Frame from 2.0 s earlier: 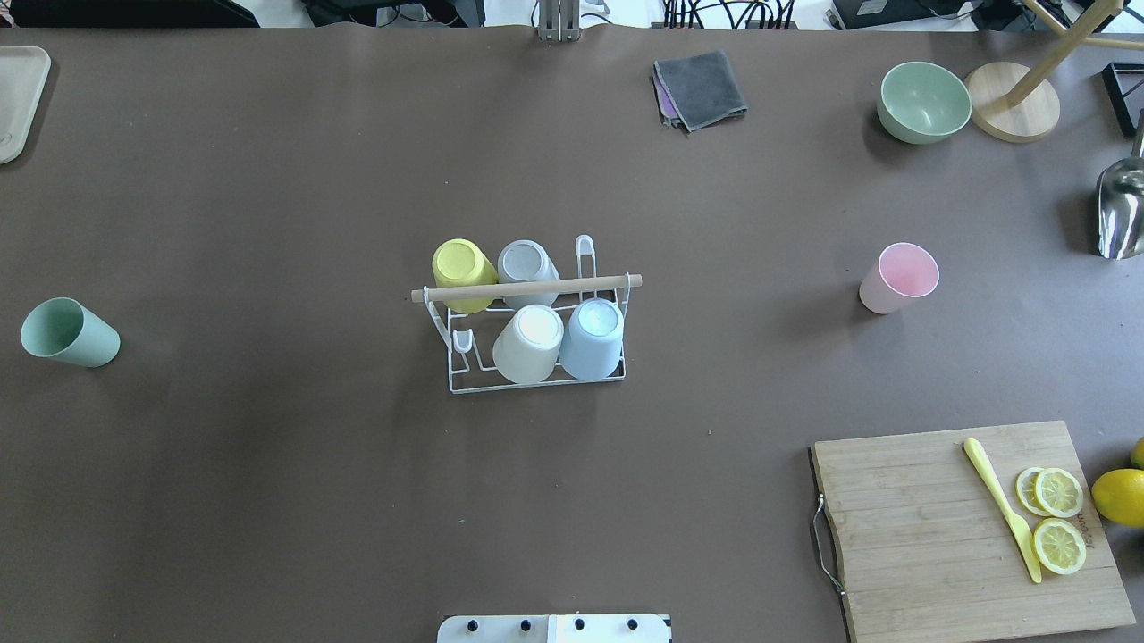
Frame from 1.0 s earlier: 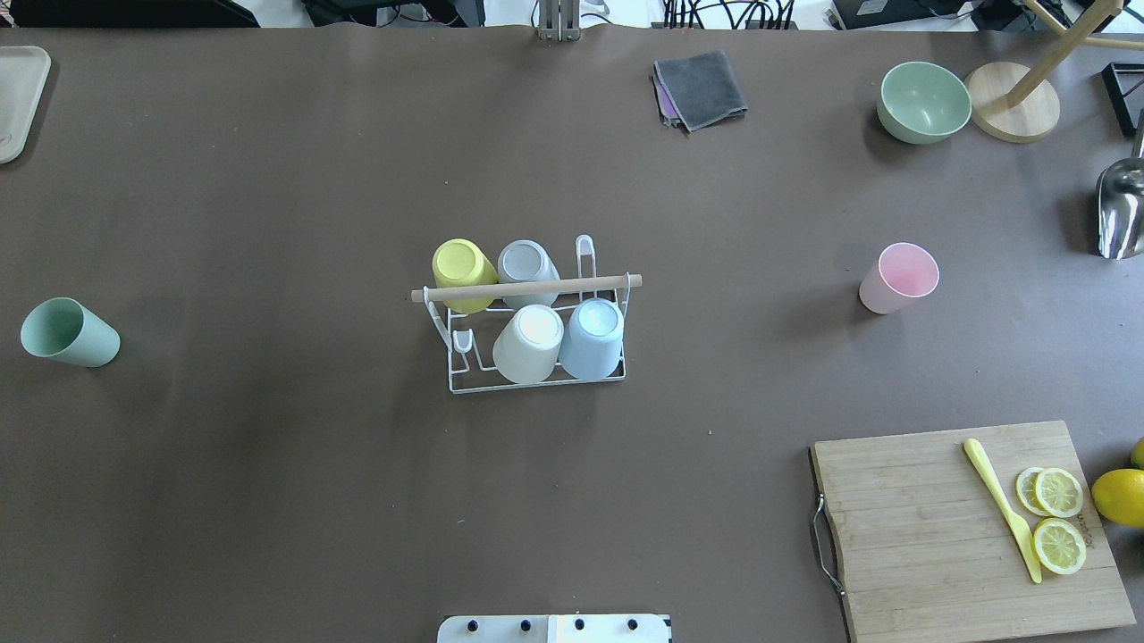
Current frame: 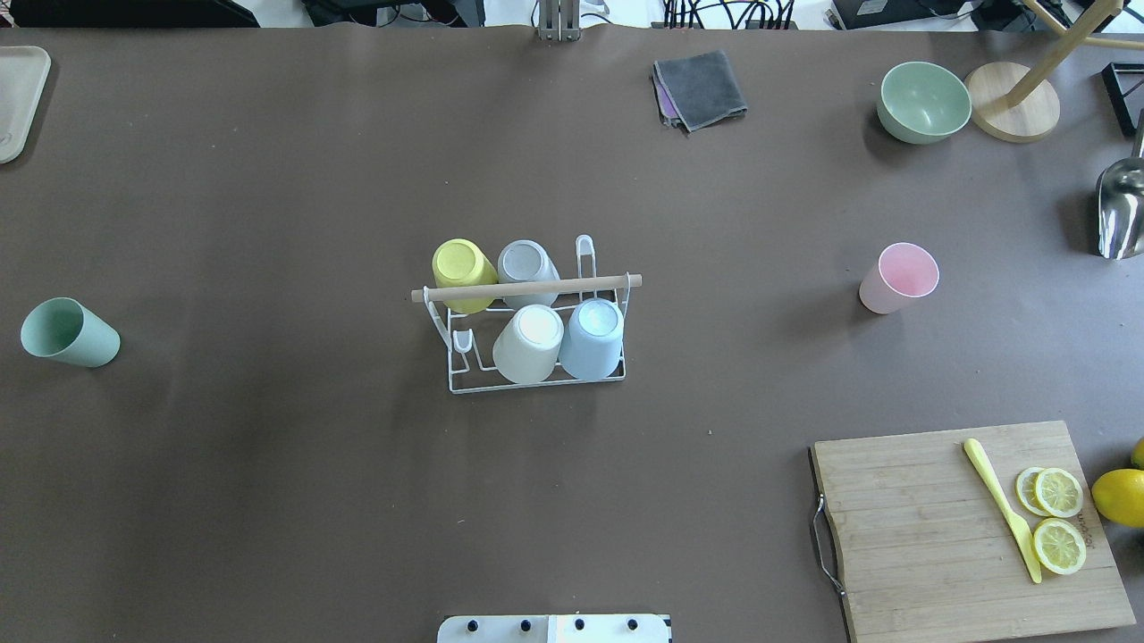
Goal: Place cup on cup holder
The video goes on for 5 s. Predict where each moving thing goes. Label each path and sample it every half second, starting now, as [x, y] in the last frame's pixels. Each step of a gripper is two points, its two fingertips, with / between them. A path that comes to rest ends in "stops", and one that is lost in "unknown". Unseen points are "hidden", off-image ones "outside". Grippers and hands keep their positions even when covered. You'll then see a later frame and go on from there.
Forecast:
robot's left gripper: outside outside outside outside outside outside outside/[43, 194] [37, 232]/[100, 246] [68, 275]/[129, 290] [65, 302]/[125, 318] [64, 315]/[123, 331]
robot's right gripper: outside outside [1133, 224]/outside [1076, 189]/[1142, 162] [992, 179]/[1051, 143] [904, 171]/[957, 132] [842, 183]/[886, 141] [823, 216]/[857, 171] [826, 254]/[854, 205] [842, 283]/[865, 234] [845, 296]/[863, 245]

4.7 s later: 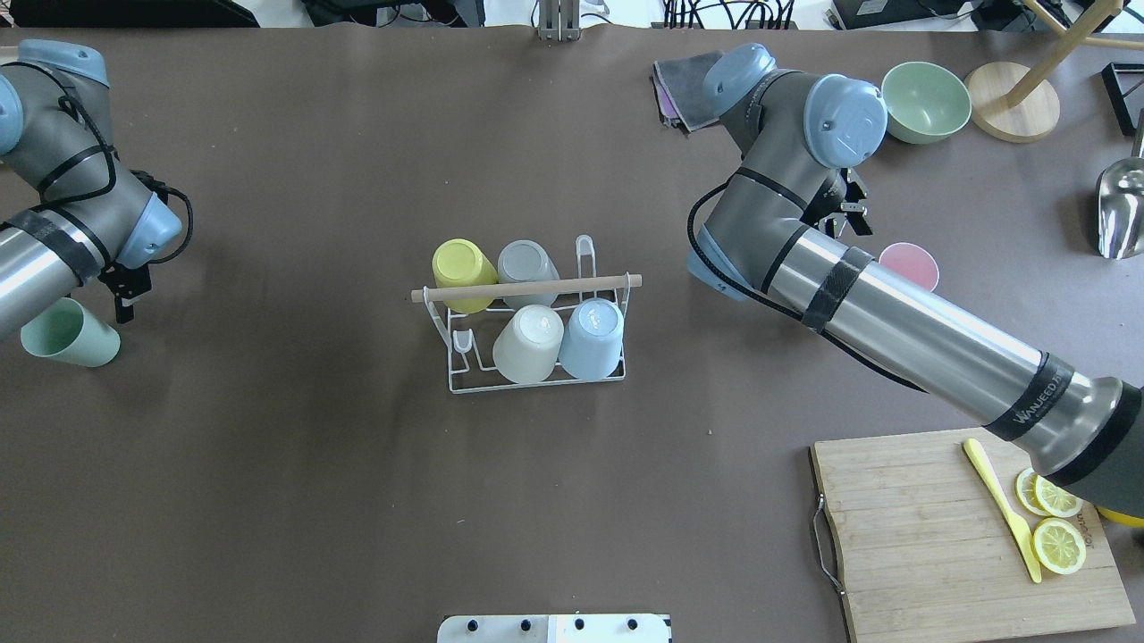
mint green cup: [70, 332] [70, 332] [70, 332] [70, 332] [68, 334] [69, 335] [71, 339] [60, 329] [41, 311] hidden hidden
pink cup: [899, 279] [899, 279] [899, 279] [899, 279] [907, 280] [918, 283] [924, 284] stops
robot's left gripper: [63, 305]/[122, 321] [64, 318]/[123, 334] [63, 324]/[122, 341] [65, 329]/[123, 347] [62, 333]/[118, 352] [62, 333]/[117, 351] [69, 339]/[109, 353] [55, 329]/[95, 345] [3, 290]/[46, 306] outside outside
robot's right gripper: [842, 289]/[863, 240] [847, 300]/[862, 248] [858, 312]/[871, 260] [871, 325]/[883, 274] [889, 327]/[899, 275] [903, 326]/[913, 274] [913, 327]/[922, 274] [915, 329]/[924, 276] [914, 331]/[923, 278] [909, 334]/[917, 281] [906, 336]/[914, 283]

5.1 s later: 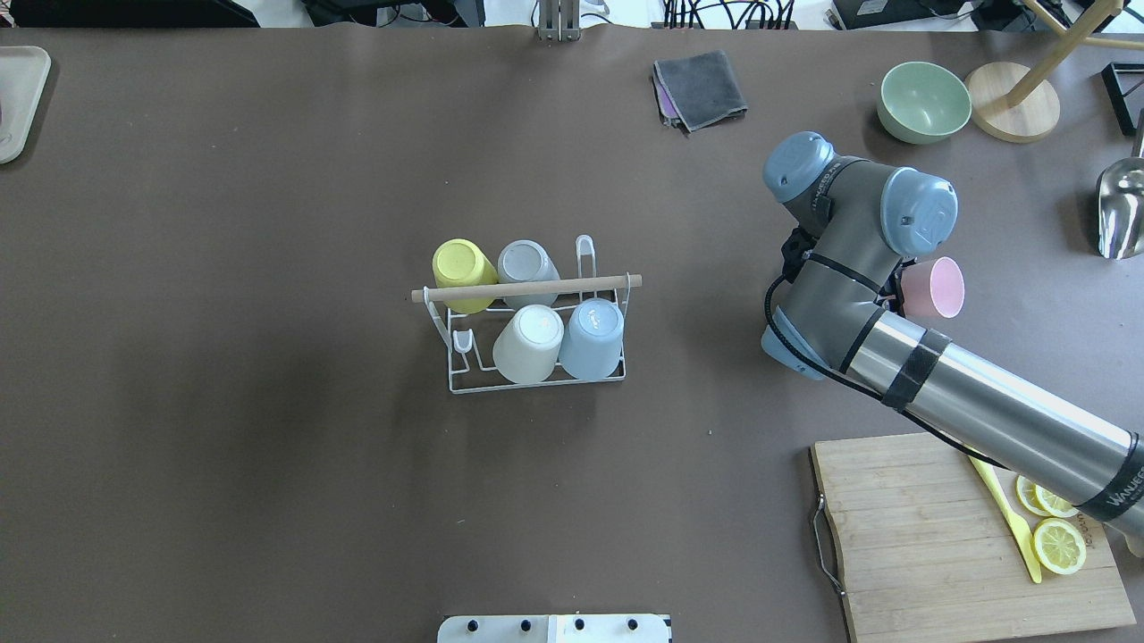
mint green cup: hidden hidden hidden [89, 118] [186, 98] [258, 121] [304, 174] [351, 227] [392, 274] [423, 295] [443, 298]
pink cup: [928, 289] [931, 288] [960, 249] [999, 202] [985, 165] [957, 137] [959, 109] [961, 82] [962, 48] [958, 15] [889, 18]
robot's left gripper: outside outside outside/[31, 160] [86, 91]/[143, 109] [165, 58]/[219, 81] [265, 80]/[315, 107] [331, 128]/[383, 156] [354, 200]/[407, 232] [379, 245]/[432, 279] [405, 265]/[457, 300] [433, 268]/[484, 303]
robot's right gripper: [905, 336]/[914, 283] [909, 329]/[915, 290] [926, 296]/[933, 256] [964, 249]/[976, 209] [954, 210]/[964, 171] [913, 190]/[916, 148] [888, 172]/[881, 128] [914, 138]/[909, 91] [932, 95]/[935, 44] [904, 45]/outside [831, 9]/outside

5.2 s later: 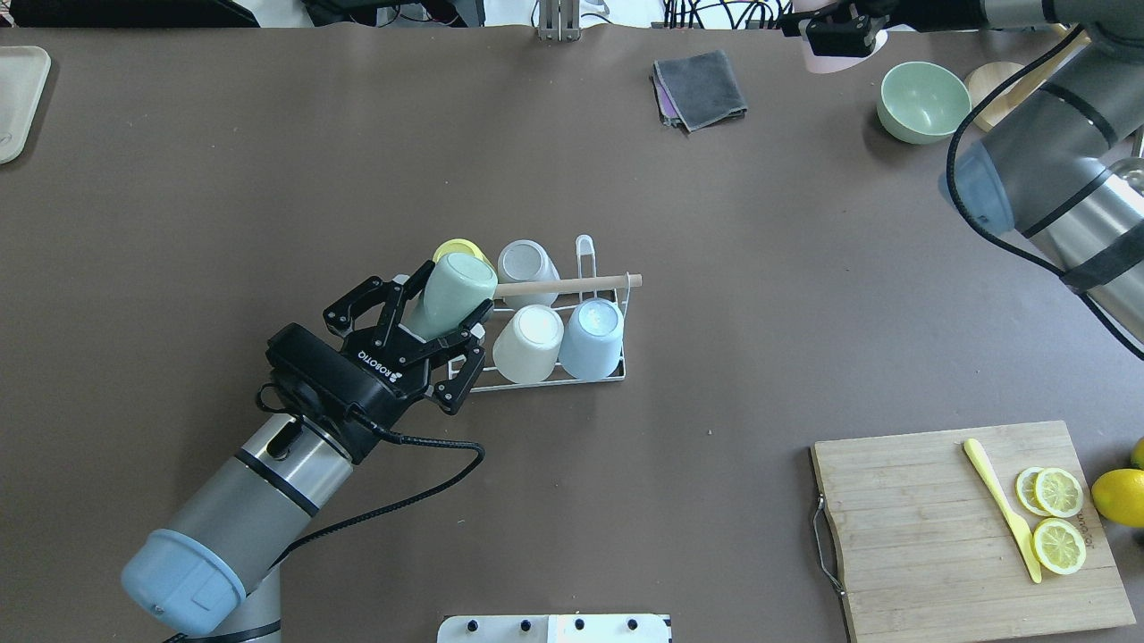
mint green cup: [450, 298] [457, 302] [459, 304] [460, 303] [461, 302] [464, 304] [469, 309] [472, 312] [474, 322] [474, 328] [467, 352]
pink cup: [840, 25] [759, 72] [714, 100] [677, 128] [621, 170] [587, 189] [581, 202] [583, 208] [581, 216] stops
robot's left gripper: [438, 269]/[488, 304] [447, 275]/[496, 309] [446, 275]/[495, 309] [445, 274]/[494, 308] [446, 274]/[495, 308] [449, 275]/[498, 308] [457, 280]/[505, 313] [460, 284]/[506, 317] [461, 294]/[508, 327] [463, 299]/[509, 333] [448, 296]/[513, 344]
robot's right gripper: [782, 24]/outside [710, 80]/[731, 38] [677, 90]/[686, 42] [652, 140]/[651, 91] [584, 183]/[590, 129] [550, 198]/[558, 144] [542, 214]/[550, 160] [545, 220]/[553, 167] [545, 228]/[552, 175] stops

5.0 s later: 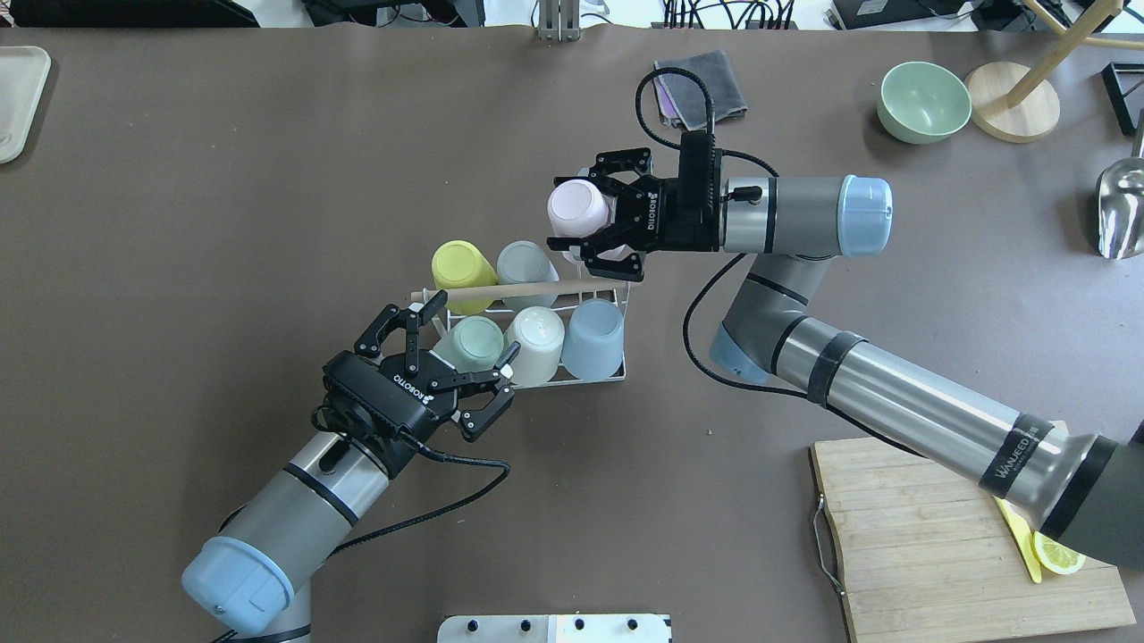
pink cup: [584, 221] [583, 229] [588, 263] stops
robot's left gripper: [448, 297]/[514, 344] [444, 287]/[512, 334] [396, 204]/[475, 254] [280, 59]/[369, 114] outside/[219, 42] [38, 8]/[131, 63] outside/[56, 141] outside outside outside outside
robot's right gripper: [547, 233]/[554, 181] [545, 234]/[554, 181] [550, 243]/[561, 173] [565, 222]/[578, 154] [607, 166]/[621, 106] [692, 124]/[714, 82] [808, 83]/[851, 63] [920, 129]/[979, 121] [1059, 258]/[1127, 249] outside outside

